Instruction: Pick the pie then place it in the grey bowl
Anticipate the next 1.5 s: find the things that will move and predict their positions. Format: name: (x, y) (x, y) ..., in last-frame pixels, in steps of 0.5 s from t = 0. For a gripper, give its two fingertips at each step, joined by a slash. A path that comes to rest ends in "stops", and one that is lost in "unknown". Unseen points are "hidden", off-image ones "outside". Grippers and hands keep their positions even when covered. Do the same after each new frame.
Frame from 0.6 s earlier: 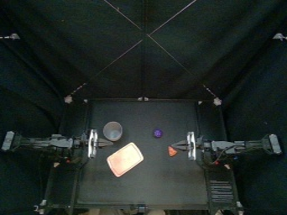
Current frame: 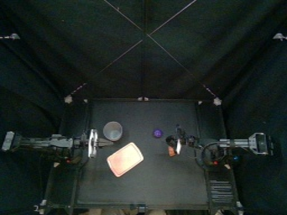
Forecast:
right gripper: (168, 139)/(168, 145) (166, 136)/(169, 148) (165, 133)/(169, 149) (165, 131)/(169, 148)

